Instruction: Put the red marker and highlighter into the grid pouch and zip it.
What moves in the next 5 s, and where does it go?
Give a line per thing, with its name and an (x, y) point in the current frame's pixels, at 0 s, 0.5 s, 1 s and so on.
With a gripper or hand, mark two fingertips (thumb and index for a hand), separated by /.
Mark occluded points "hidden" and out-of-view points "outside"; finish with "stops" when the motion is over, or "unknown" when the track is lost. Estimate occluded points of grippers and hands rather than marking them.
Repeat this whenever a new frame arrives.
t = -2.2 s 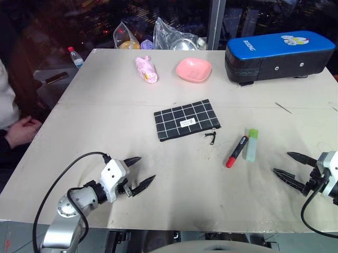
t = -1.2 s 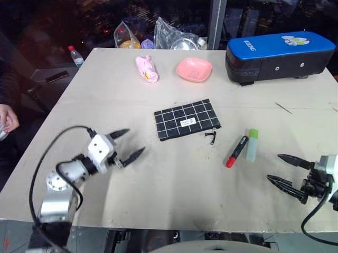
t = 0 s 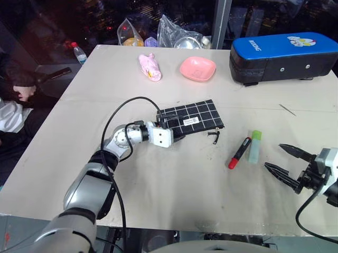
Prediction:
black grid pouch: (190, 119) (191, 113) (189, 111) (190, 109) (193, 110) (196, 114) (200, 118) (198, 116) (196, 116) (198, 117) (201, 117)
left gripper: (182, 115)/(186, 136) (184, 120)/(186, 125) (181, 117)/(182, 120) (178, 111)/(179, 114) (181, 109)/(182, 113) (185, 112)/(186, 116) (190, 115)/(191, 119) (185, 114)/(190, 122) (182, 113)/(188, 122) (188, 113)/(189, 116) (191, 113)/(192, 117)
right gripper: (279, 144)/(264, 163) (277, 143)/(262, 161) (275, 140)/(260, 158) (269, 134)/(254, 152) (257, 126)/(244, 141) (241, 119)/(233, 128) (226, 112)/(223, 115) (226, 108)/(224, 111) (224, 106)/(222, 109) (223, 108)/(221, 111) (216, 111)/(214, 114)
hand on the left: outside (3, 137)/(7, 140) (3, 136)/(6, 141) (6, 131)/(6, 137) outside outside outside (13, 136)/(8, 141) (7, 133)/(4, 138) (5, 136)/(4, 141) (6, 137)/(4, 141)
hand on the right: (20, 96)/(22, 100) (24, 97)/(38, 103) (12, 99)/(24, 102) outside outside outside (16, 124)/(23, 130) (13, 128)/(19, 134) (9, 130)/(17, 136) stops

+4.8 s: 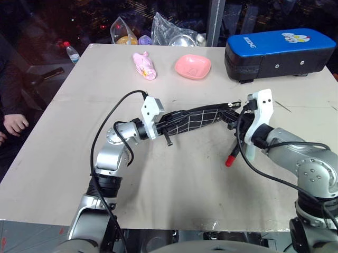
black grid pouch: (200, 118) (204, 117) (207, 119) (207, 117) (207, 116) (207, 116) (206, 117) (204, 115) (202, 114) (201, 112) (200, 111)
green highlighter: (252, 145) (252, 145) (252, 145) (252, 145) (252, 145) (252, 145) (252, 145) (252, 145) (252, 145) (255, 142) (269, 129)
left gripper: (189, 111)/(190, 115) (194, 116)/(195, 120) (196, 115)/(198, 119) (198, 115)/(199, 119) (198, 115)/(199, 119) (199, 116)/(200, 119) (200, 117)/(201, 120) (198, 116)/(199, 120) (193, 115)/(195, 119) (192, 115)/(194, 118) (191, 114)/(193, 118)
right gripper: (220, 111)/(218, 113) (210, 111)/(208, 114) (198, 118)/(196, 122) (208, 119)/(198, 131) (221, 111)/(217, 116) (219, 111)/(217, 114) (207, 112)/(205, 118) (215, 107)/(206, 126) (253, 123)/(234, 138) (262, 151)/(246, 151) (275, 138)/(265, 140)
hand on the left: (6, 137)/(4, 141) (6, 137)/(4, 141) (6, 137)/(4, 141) (8, 137)/(5, 141) (3, 138)/(4, 142) (2, 138)/(3, 142) (2, 138)/(3, 142) (5, 136)/(4, 141) (14, 129)/(8, 137) (10, 133)/(5, 140) (3, 138)/(4, 142)
hand on the right: (9, 130)/(19, 136) (9, 130)/(19, 136) (10, 130)/(20, 136) (6, 132)/(12, 138) (3, 131)/(10, 136) (2, 131)/(9, 134) (2, 131)/(9, 133) (3, 130)/(9, 132) (5, 126)/(9, 129) (2, 128)/(7, 132) (2, 130)/(10, 134)

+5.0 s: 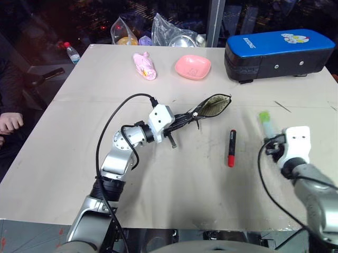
black grid pouch: (200, 111) (204, 114) (208, 114) (208, 112) (206, 112) (206, 112) (205, 111) (211, 115) stops
green highlighter: (269, 129) (245, 108) (223, 112) (206, 114) (204, 114) (204, 114) (203, 114) hidden hidden hidden hidden
black marker with red cap: (232, 149) (234, 149) (234, 149) (234, 149) (235, 149) (239, 149) (267, 109) (230, 112) (206, 116) stops
left gripper: (191, 114)/(193, 118) (197, 116)/(198, 120) (201, 118)/(203, 122) (202, 117)/(203, 121) (198, 114)/(199, 118) (198, 114)/(200, 118) (198, 114)/(200, 118) (203, 117)/(205, 121) stops
right gripper: (275, 138)/(265, 140) (256, 107)/(251, 118) (232, 102)/(229, 118) (220, 98)/(211, 123) (242, 121)/(225, 136) (242, 150)/(234, 152) (271, 109)/(268, 116) (227, 106)/(226, 115) (213, 94)/(208, 121) (241, 114)/(229, 132) (204, 119)/(192, 127)
hand on the left: (3, 138)/(4, 142) (2, 137)/(3, 140) outside (3, 134)/(3, 138) (12, 128)/(6, 135) (7, 128)/(6, 135) (2, 136)/(3, 139) (1, 138)/(2, 141) (7, 125)/(7, 134) (5, 128)/(5, 137) (2, 135)/(4, 139)
hand on the right: (2, 130)/(10, 134) (1, 130)/(5, 133) (0, 129)/(3, 132) (1, 127)/(5, 131) (4, 125)/(8, 130) (3, 126)/(7, 130) (0, 129)/(3, 131) (0, 130)/(3, 132) (4, 125)/(8, 128) (2, 128)/(6, 131) (1, 130)/(4, 133)

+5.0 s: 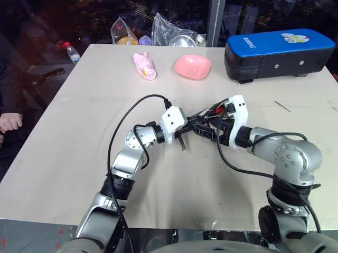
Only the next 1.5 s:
right gripper: (204, 119)/(192, 127) (210, 116)/(204, 121) (220, 110)/(218, 113) (240, 94)/(238, 97)
hand on the left: (2, 135)/(4, 139) (2, 137)/(3, 141) (3, 137)/(3, 142) (11, 131)/(4, 139)

